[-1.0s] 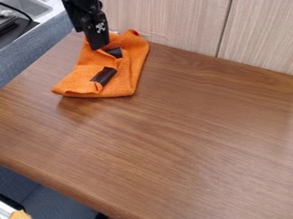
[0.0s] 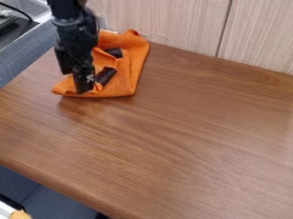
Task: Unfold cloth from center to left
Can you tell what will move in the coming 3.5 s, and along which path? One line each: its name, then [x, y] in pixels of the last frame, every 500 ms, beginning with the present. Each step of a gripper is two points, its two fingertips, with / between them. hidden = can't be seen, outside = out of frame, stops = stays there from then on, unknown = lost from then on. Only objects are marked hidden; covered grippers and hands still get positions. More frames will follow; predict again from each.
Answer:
orange cloth with black tape: [108, 68] [108, 68] [108, 68] [100, 70] [86, 73] [76, 75] [79, 75] [78, 76]
black robot gripper: [68, 74]/[84, 92] [72, 76]/[83, 87] [76, 77]/[83, 82] [61, 82]/[66, 83] [33, 88]/[38, 89] [11, 91]/[18, 94] [10, 86]/[27, 93] [17, 63]/[40, 74]

